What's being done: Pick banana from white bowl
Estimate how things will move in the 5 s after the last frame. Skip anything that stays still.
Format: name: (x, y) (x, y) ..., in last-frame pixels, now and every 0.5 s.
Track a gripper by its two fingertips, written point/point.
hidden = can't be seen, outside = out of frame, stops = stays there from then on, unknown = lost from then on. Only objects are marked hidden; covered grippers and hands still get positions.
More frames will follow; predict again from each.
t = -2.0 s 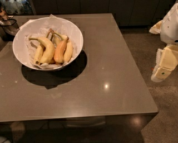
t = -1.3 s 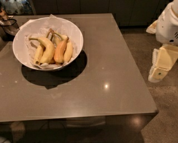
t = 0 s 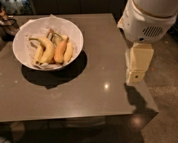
robot gripper: (131, 84)/(118, 27) (114, 75)/(107, 25) (105, 71)/(101, 23) (90, 63)/(88, 19) (78, 58)/(78, 20) (67, 55)/(69, 24) (55, 50)/(56, 29) (47, 46)/(51, 31) (43, 47)/(48, 33) (42, 48)/(48, 35) (42, 48)/(49, 37)

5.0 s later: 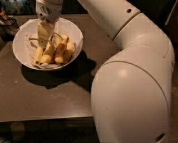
robot gripper: (42, 48)/(49, 37) (41, 49)/(50, 38) (37, 48)/(48, 39) (35, 48)/(48, 40) stops

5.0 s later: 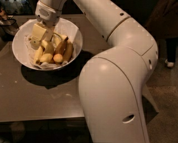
robot gripper: (34, 48)/(48, 40) (31, 48)/(48, 38) (24, 44)/(47, 32) (23, 43)/(47, 33) (25, 45)/(47, 37) (28, 47)/(47, 40) (29, 46)/(47, 41) (34, 41)/(54, 35) (37, 38)/(58, 33) (33, 42)/(53, 37) (28, 46)/(48, 41)

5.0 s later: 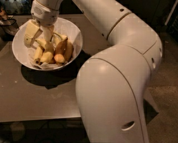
robot gripper: (28, 46)/(48, 41) (34, 43)/(54, 37) (39, 43)/(58, 36) (34, 46)/(53, 41) (33, 47)/(51, 43) (35, 48)/(52, 43) (37, 47)/(54, 43) (37, 49)/(54, 44) (37, 51)/(55, 46) (41, 53)/(52, 47) (42, 53)/(50, 47)

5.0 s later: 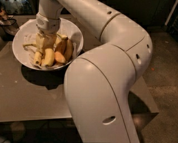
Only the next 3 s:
curved yellow banana: (45, 51) (44, 51) (43, 51) (37, 48) (34, 48) (32, 51) (27, 55)
robot gripper: (42, 53)/(50, 47) (41, 53)/(49, 47) (40, 51)/(47, 46) (34, 49)/(42, 44) (31, 49)/(38, 44) (29, 53)/(36, 47) (25, 56)/(32, 51)

